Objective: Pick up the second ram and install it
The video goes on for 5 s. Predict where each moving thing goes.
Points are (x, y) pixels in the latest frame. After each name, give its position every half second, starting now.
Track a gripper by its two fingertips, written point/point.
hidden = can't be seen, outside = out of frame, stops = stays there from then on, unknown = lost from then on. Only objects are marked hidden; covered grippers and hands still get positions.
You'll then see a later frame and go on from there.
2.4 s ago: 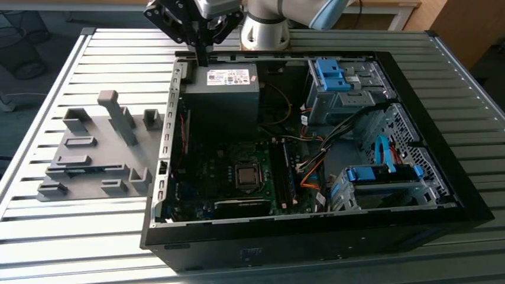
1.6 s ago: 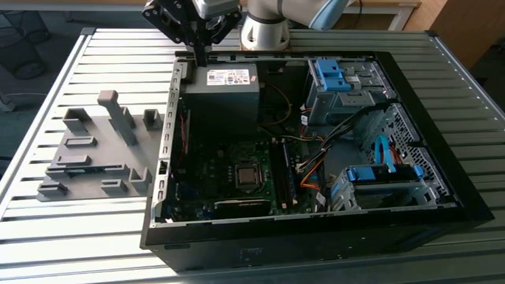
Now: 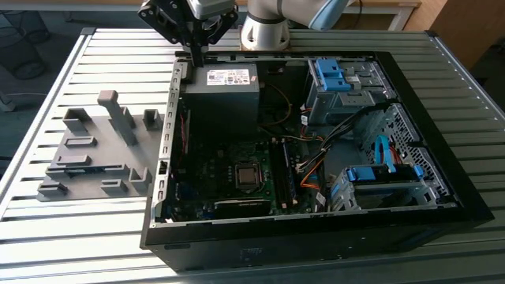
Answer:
gripper: (201, 76)/(201, 76) (200, 76)/(200, 76) (199, 76)/(199, 76) (199, 76)/(198, 76) (197, 76)/(197, 76) (196, 76)/(196, 76) (195, 76)/(195, 76) (194, 77)/(194, 77) stops

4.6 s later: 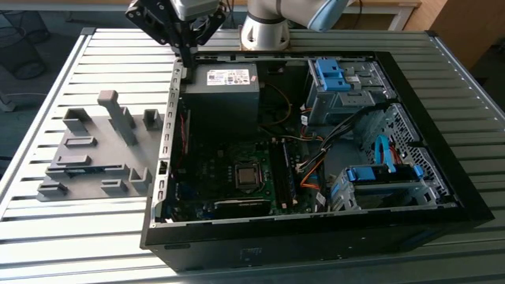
gripper: (191, 77)/(191, 77) (190, 77)/(190, 77) (189, 77)/(188, 77) (187, 77)/(187, 77) (186, 77)/(185, 77) (184, 77)/(183, 77) (182, 77)/(181, 77) (179, 78)/(179, 77) (176, 78)/(176, 78) (173, 78)/(173, 78) (171, 78)/(170, 78)

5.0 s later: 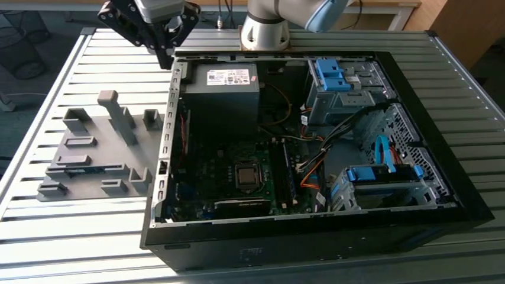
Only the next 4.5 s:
gripper: (171, 78)/(170, 78) (168, 78)/(168, 78) (166, 78)/(166, 78) (164, 78)/(164, 78) (162, 79)/(162, 79) (161, 79)/(161, 79) (159, 79)/(159, 79) (157, 79)/(156, 79) (154, 79)/(154, 79) (152, 79)/(152, 79)

